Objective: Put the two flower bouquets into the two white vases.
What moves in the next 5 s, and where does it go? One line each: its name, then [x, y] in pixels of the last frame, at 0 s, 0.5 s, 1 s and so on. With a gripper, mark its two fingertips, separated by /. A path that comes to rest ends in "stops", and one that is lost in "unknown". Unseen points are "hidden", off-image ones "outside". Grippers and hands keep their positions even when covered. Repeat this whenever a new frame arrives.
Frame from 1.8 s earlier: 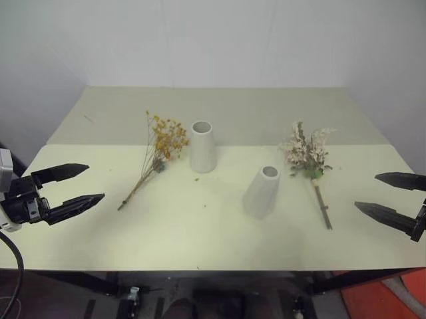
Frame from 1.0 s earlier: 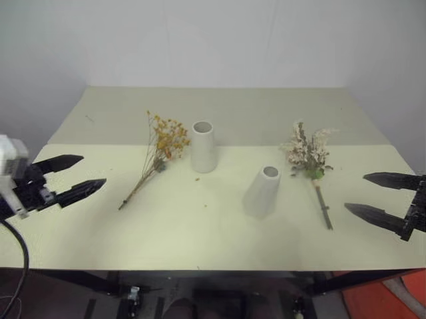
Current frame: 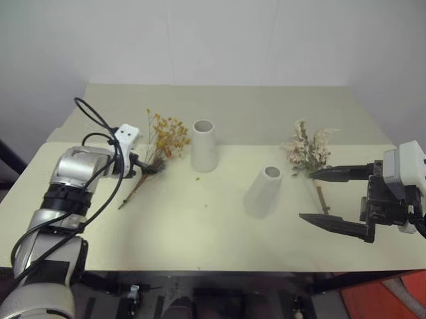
yellow flower bouquet: [157, 154] [159, 154] [160, 150] [152, 79] [144, 8] [171, 29] [183, 41] [185, 46] [184, 47] [185, 44] [188, 45]
left gripper: [138, 157]/[158, 169] [145, 164]/[157, 172] [149, 167]/[154, 170] [155, 94]/[158, 97] [160, 21]/[163, 23] [191, 46]/[194, 47] [205, 59]/[208, 60] [206, 66]/[209, 68] stops
right gripper: [308, 175]/[299, 214] [306, 177]/[297, 215] [304, 177]/[295, 217] [304, 176]/[293, 214] [303, 174]/[290, 212] [304, 171]/[288, 209] [302, 170]/[286, 209] [301, 170]/[285, 210] [302, 174]/[284, 212] [302, 177]/[284, 215] [309, 165]/[287, 201]

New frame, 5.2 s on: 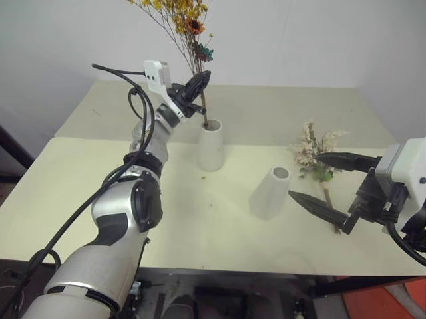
yellow flower bouquet: [190, 48] [192, 53] [204, 70] [214, 83] [216, 84] [211, 83] [209, 82] stops
white and pink flower bouquet: [319, 169] [319, 169] [319, 169] [319, 169] [319, 169] [314, 167] [313, 165] [318, 156] [349, 113] [380, 70] [363, 47]
left gripper: [209, 70]/[211, 72] [210, 77]/[212, 79] [205, 86]/[217, 92] [194, 99]/[214, 110] [172, 105]/[186, 128] [201, 127]/[204, 161] [220, 143]/[220, 177] [227, 137]/[230, 170] [226, 131]/[230, 165] [225, 126]/[230, 160] [220, 127]/[224, 161]
right gripper: [314, 157]/[288, 191] [311, 157]/[284, 191] [310, 160]/[284, 192] [311, 161]/[286, 193] [322, 156]/[297, 186] [339, 156]/[314, 176] [324, 154]/[306, 183] [324, 149]/[310, 177] [342, 116]/[332, 132] [360, 82]/[353, 88] [333, 66]/[328, 68]

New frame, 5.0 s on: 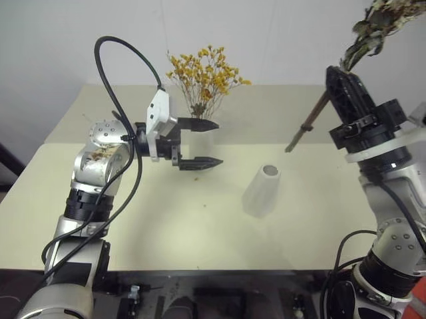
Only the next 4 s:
white and pink flower bouquet: [363, 47] [336, 60] [326, 66] [314, 78] [300, 90] [281, 104] [276, 108] [275, 112] [275, 113]
left gripper: [220, 127]/[224, 161] [214, 128]/[220, 162] [214, 128]/[220, 162] [214, 128]/[220, 162] [215, 128]/[221, 162] [215, 128]/[221, 162] [209, 133]/[215, 167] [199, 140]/[204, 174] [190, 145]/[196, 178]
right gripper: [333, 66]/[328, 68] [300, 98]/[294, 100] [290, 111]/[284, 113] [279, 130]/[274, 133] [278, 138]/[267, 144] [285, 140]/[261, 153] [317, 152]/[292, 170] [365, 163]/[341, 191] [391, 168]/[369, 199]

